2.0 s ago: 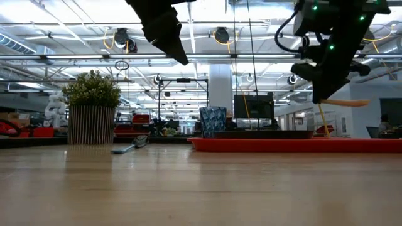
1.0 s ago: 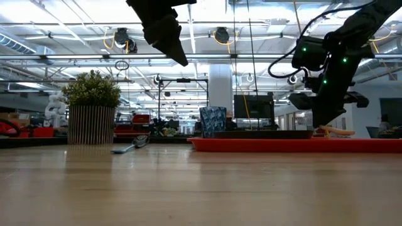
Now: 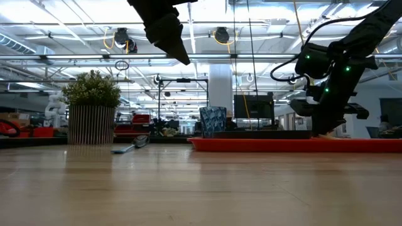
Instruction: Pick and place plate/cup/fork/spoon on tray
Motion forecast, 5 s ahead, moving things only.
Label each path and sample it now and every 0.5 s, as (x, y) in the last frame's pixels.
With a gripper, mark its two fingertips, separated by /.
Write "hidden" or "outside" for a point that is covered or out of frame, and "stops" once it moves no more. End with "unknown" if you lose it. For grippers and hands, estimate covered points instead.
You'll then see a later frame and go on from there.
robot's left gripper: (186, 57)/(189, 64) (186, 56)/(189, 63) (186, 56)/(189, 63) (186, 57)/(189, 64) (186, 57)/(188, 64) (168, 70)/(168, 73) (137, 102)/(136, 108) (142, 102)/(144, 107) (141, 101)/(142, 106) (140, 102)/(142, 106) (138, 104)/(148, 105)
robot's right gripper: (316, 131)/(317, 131) (312, 138)/(314, 138) (306, 136)/(311, 136) (302, 130)/(311, 131) (325, 129)/(333, 130) (316, 124)/(323, 126) (287, 107)/(294, 111) (291, 127)/(291, 127) (299, 130)/(299, 130) (300, 128)/(300, 128) (290, 93)/(290, 93)

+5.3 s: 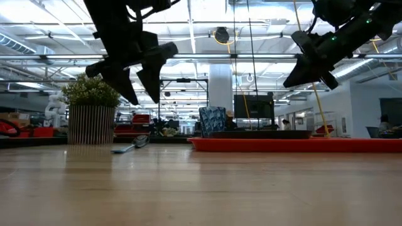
blue-handled spoon: (133, 145) (133, 145) (133, 145) (128, 146) (128, 145) (138, 127) (166, 84) (192, 53) (201, 40) (205, 39) (207, 37)
robot's left gripper: (139, 104)/(158, 102) (128, 132)/(148, 135) (127, 139)/(145, 143) (124, 150)/(134, 152) (131, 151)/(134, 152) (136, 136)/(137, 136) (169, 82)/(170, 82) (199, 41)/(199, 40) (205, 39)/(205, 39) (208, 38)/(208, 37) (209, 35)/(209, 35)
robot's right gripper: (286, 83)/(286, 83) (284, 79)/(284, 79) (284, 79)/(284, 79) (284, 79)/(284, 79) (283, 79)/(283, 79) (282, 76)/(282, 76) (254, 67)/(254, 69) (223, 52)/(225, 65) (200, 55)/(205, 71) (201, 56)/(204, 67) (202, 61)/(203, 62)

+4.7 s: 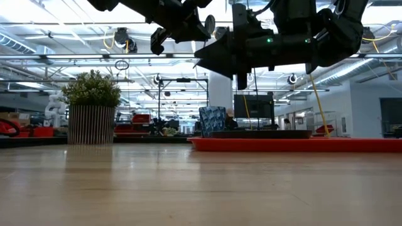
blue-handled spoon: (205, 39) (207, 36) (223, 20) (236, 9) (237, 8) (237, 8) (235, 9) (214, 25) (220, 38) stops
robot's left gripper: (208, 37)/(209, 37) (209, 35)/(210, 33) (214, 28)/(223, 17) (224, 11)/outside (234, 19)/(241, 4) (243, 23)/(248, 16) (242, 19)/(243, 19) (219, 42)/(219, 42) (224, 57)/(224, 57) (223, 60)/(223, 60) (216, 62)/(216, 62)
robot's right gripper: (201, 57)/(204, 64) (203, 63)/(203, 64) (219, 47)/(219, 47) (237, 34)/(237, 34) (238, 31)/(238, 31) (239, 32)/(239, 32) (237, 33)/(236, 36) (241, 31)/(244, 38) (234, 37)/(239, 44) (228, 43)/(233, 47) (228, 40)/(233, 45)

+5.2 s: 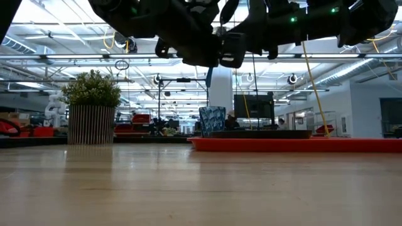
blue-handled spoon: (220, 39) (222, 39) (225, 40) (228, 42) (237, 46) (268, 61) (296, 77) (312, 94) (328, 112) (332, 123) (334, 132)
robot's left gripper: (216, 62)/(216, 63) (217, 63)/(217, 63) (221, 62)/(222, 62) (222, 59)/(228, 59) (209, 40)/(224, 41) (193, 37)/(204, 39) (190, 41)/(202, 44) stops
robot's right gripper: (227, 39)/(231, 44) (225, 34)/(229, 41) (226, 37)/(227, 39) (227, 38)/(227, 39) (236, 40)/(236, 40) (267, 53)/(267, 53) (293, 75)/(293, 75) (306, 82)/(306, 82) (321, 109)/(322, 109) (328, 121)/(328, 121) (334, 132)/(334, 132)

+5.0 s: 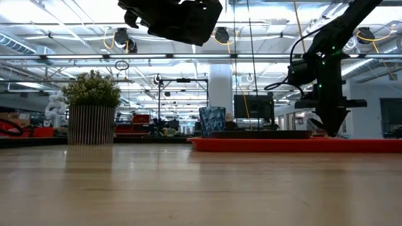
robot's left gripper: (190, 39)/(202, 42) (190, 39)/(202, 42) (190, 39)/(202, 42) (190, 39)/(202, 42) (190, 17)/(200, 20) outside (177, 26)/(182, 26) (169, 52)/(174, 52) (160, 55)/(164, 53) (153, 51)/(154, 49) (143, 41)/(143, 41)
robot's right gripper: (334, 132)/(334, 132) (329, 135)/(329, 135) (325, 135)/(328, 134) (315, 123)/(318, 123) (291, 88)/(293, 88) (290, 76)/(291, 77) (290, 55)/(290, 57) (286, 59)/(285, 60) (288, 64)/(287, 65) (290, 63)/(290, 63) (295, 60)/(295, 60)

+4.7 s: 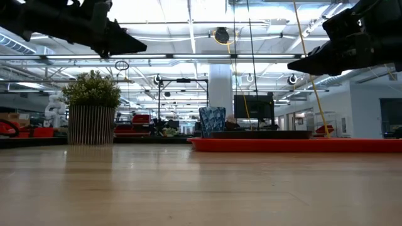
robot's left gripper: (148, 48)/(148, 48) (144, 40)/(144, 40) (145, 38)/(145, 38) (145, 38)/(145, 37) (145, 39)/(146, 39) (146, 38)/(146, 38) (146, 38)/(146, 38) (146, 38)/(146, 37) (146, 35)/(146, 35) (140, 45)/(140, 45) (134, 53)/(134, 53)
robot's right gripper: (290, 63)/(290, 63) (299, 62)/(299, 62) (304, 48)/(304, 48) (307, 47)/(307, 47) (315, 45)/(315, 45) (320, 39)/(320, 39) (321, 53)/(321, 53) (320, 56)/(320, 56) (318, 59)/(318, 59) stops

